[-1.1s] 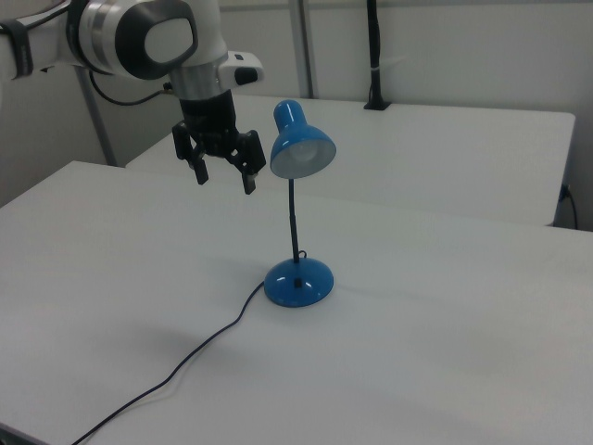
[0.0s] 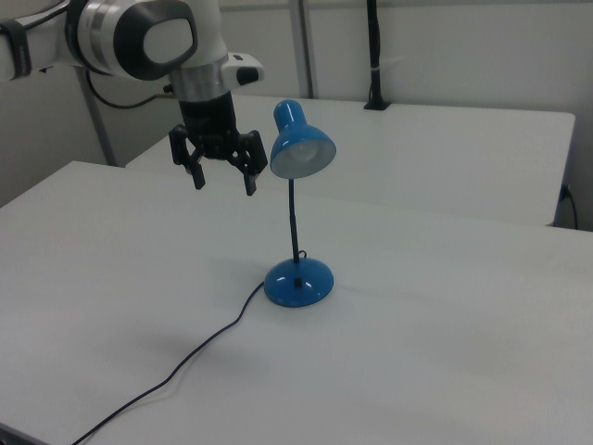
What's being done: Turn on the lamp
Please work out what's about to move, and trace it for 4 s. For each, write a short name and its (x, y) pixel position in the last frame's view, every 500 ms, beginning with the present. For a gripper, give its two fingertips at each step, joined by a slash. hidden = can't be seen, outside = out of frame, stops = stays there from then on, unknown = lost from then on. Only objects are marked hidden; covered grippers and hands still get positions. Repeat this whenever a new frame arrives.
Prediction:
gripper: (251, 192)/(204, 187) (278, 222)/(225, 226) (277, 251)/(258, 251) (290, 260)/(290, 260) (297, 272)/(297, 272) (298, 276)/(297, 276) (299, 278)/(298, 278) (294, 280)/(293, 280) (251, 281)/(248, 280)

